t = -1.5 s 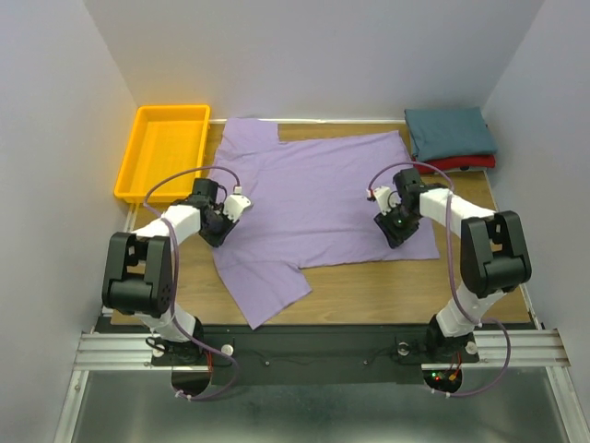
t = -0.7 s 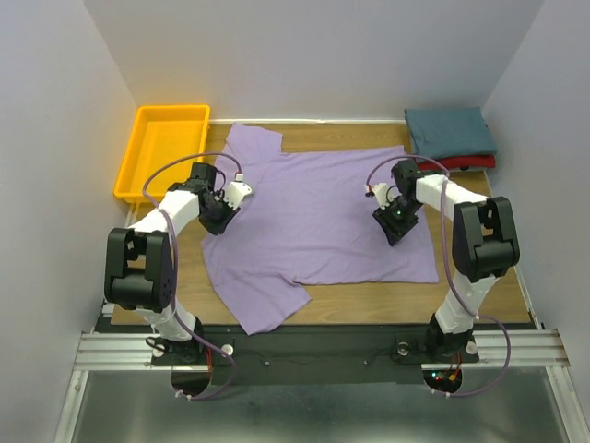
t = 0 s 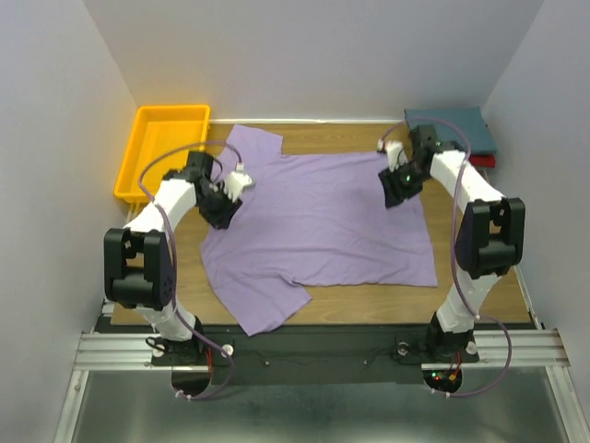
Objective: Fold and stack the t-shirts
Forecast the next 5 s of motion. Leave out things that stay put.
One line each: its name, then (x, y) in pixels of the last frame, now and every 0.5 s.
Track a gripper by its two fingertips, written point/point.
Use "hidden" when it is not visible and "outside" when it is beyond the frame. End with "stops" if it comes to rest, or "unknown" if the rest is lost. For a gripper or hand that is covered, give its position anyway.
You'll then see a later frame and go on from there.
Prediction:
purple t-shirt: (304, 226) (304, 226) (304, 226) (304, 226) (304, 226) (304, 226) (304, 224) (303, 217) (302, 214) (302, 220) (302, 222)
robot's left gripper: (222, 220)/(229, 228) (235, 138)/(248, 147) (239, 138)/(253, 145) (240, 139)/(254, 144) (224, 130)/(244, 133) (224, 137)/(243, 143) (237, 143)/(237, 143) (233, 127)/(233, 127) (227, 113)/(227, 113) (221, 145)/(221, 145) (216, 156)/(216, 156)
robot's right gripper: (387, 206)/(397, 200) (388, 162)/(399, 161) (397, 151)/(408, 151) (397, 148)/(406, 149) (399, 148)/(399, 148) (398, 148)/(398, 148) (396, 149)/(396, 149) (397, 143)/(397, 143) (401, 133)/(401, 133) (401, 145)/(401, 145) (405, 152)/(405, 152)

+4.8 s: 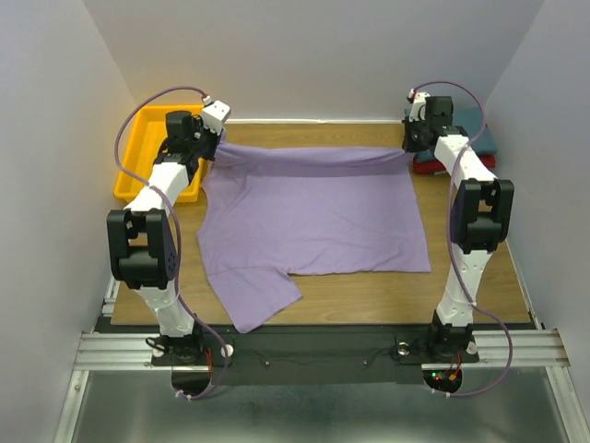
purple t-shirt: (302, 220) (302, 225) (302, 230) stops
robot's left gripper: (217, 142)/(217, 142) (219, 186)/(219, 186) (218, 195)/(228, 202) (218, 168)/(231, 177) (222, 188)/(227, 191) (228, 210)/(228, 210) (233, 197)/(241, 208) (241, 191)/(251, 199) (258, 208)/(258, 208) (263, 225)/(267, 236) (261, 200)/(266, 205)
robot's right gripper: (406, 146)/(406, 146) (402, 173)/(402, 173) (393, 183)/(408, 179) (392, 174)/(402, 170) (392, 185)/(400, 182) (393, 186)/(401, 183) (394, 187)/(402, 184) (394, 182)/(404, 177) (395, 185)/(404, 180) (396, 180)/(403, 176) (398, 188)/(403, 185)

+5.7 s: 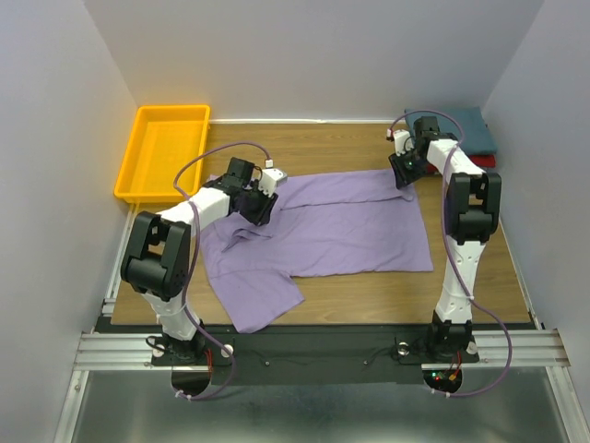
purple t-shirt: (305, 234) (305, 234) (305, 234) (305, 234) (305, 234) (306, 234) (302, 233) (302, 211) stops
robot's left gripper: (264, 216)/(270, 221) (273, 227)/(280, 233) (273, 230)/(275, 232) (280, 233)/(280, 233) (281, 227)/(289, 233) (245, 194)/(249, 195) (228, 195)/(228, 195) (231, 172)/(237, 173) (224, 154)/(239, 164) (216, 229)/(224, 239) (213, 234)/(222, 246)
robot's right gripper: (398, 187)/(404, 185) (399, 187)/(404, 184) (399, 187)/(404, 184) (399, 187)/(404, 185) (398, 189)/(403, 186) (390, 185)/(395, 182) (395, 188)/(399, 187) (391, 171)/(399, 168) (393, 189)/(410, 178) (410, 248)/(416, 241) (414, 254)/(419, 248)

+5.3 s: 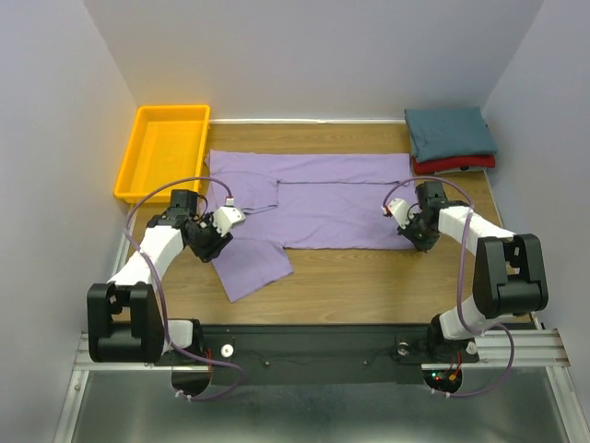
robot's left gripper: (212, 244)/(218, 255) (213, 248)/(218, 258) (212, 265)/(212, 265) (212, 263)/(212, 263) (215, 232)/(215, 232) (213, 209)/(213, 209) (215, 203)/(215, 203) (208, 199)/(213, 204) (212, 232)/(218, 237) (207, 230)/(213, 234) (212, 246)/(214, 248)
robot's right gripper: (419, 248)/(419, 248) (421, 248)/(421, 248) (426, 257)/(426, 257) (430, 247)/(430, 247) (428, 222)/(428, 222) (420, 208)/(420, 208) (417, 202)/(417, 202) (413, 205)/(422, 194) (400, 214)/(408, 208) (399, 225)/(407, 221) (409, 231)/(417, 226)

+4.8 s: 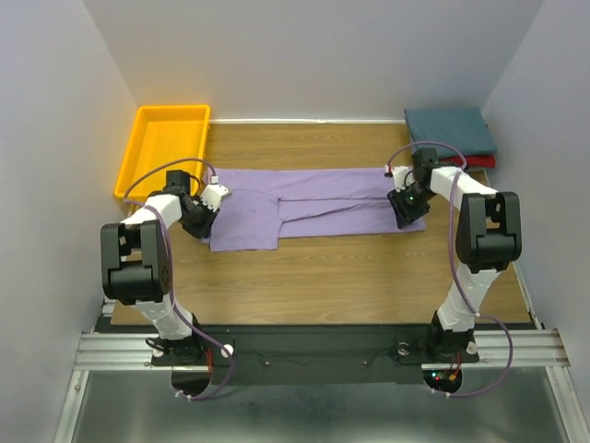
robot's left gripper: (208, 235)/(209, 236) (209, 235)/(216, 244) (219, 264)/(222, 275) (222, 253)/(224, 265) (229, 257)/(230, 270) (231, 255)/(232, 264) (233, 257)/(233, 257) (236, 226)/(236, 226) (232, 196)/(232, 196) stops
robot's right gripper: (403, 228)/(411, 223) (393, 218)/(402, 212) (316, 249)/(321, 245) (280, 259)/(287, 256) (279, 257)/(279, 257) (279, 257)/(279, 257) (281, 252)/(281, 252) (284, 224)/(284, 224) (282, 210)/(282, 210) (283, 207)/(283, 207) (284, 204)/(284, 204)

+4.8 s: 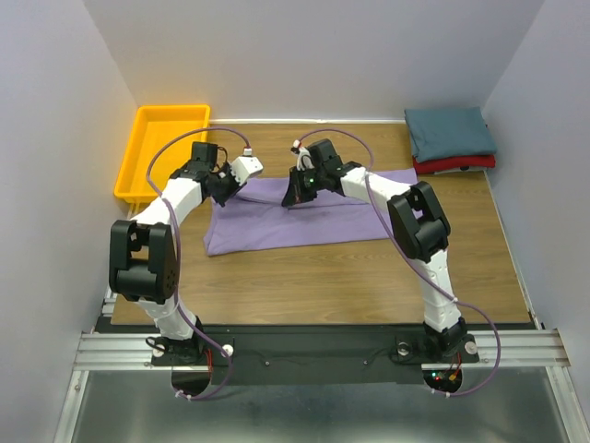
purple t-shirt: (312, 210) (312, 210) (312, 210) (312, 210) (312, 210) (313, 210) (315, 210) (317, 212) (318, 223) (317, 226) (307, 244)
robot's left gripper: (234, 194)/(234, 194) (234, 206)/(234, 206) (232, 204)/(232, 204) (229, 229)/(230, 230) (232, 227)/(235, 232) (242, 215)/(244, 217) (238, 203)/(245, 207) (247, 216)/(250, 218) (259, 163)/(264, 165) (259, 164)/(261, 165) (269, 178)/(271, 179)
robot's right gripper: (283, 204)/(283, 204) (283, 205)/(283, 205) (284, 217)/(284, 217) (283, 231)/(286, 232) (285, 215)/(288, 215) (306, 199)/(311, 198) (376, 202)/(379, 201) (375, 225)/(376, 225) (354, 236)/(356, 235) (362, 247)/(363, 247) (336, 286)/(338, 285)

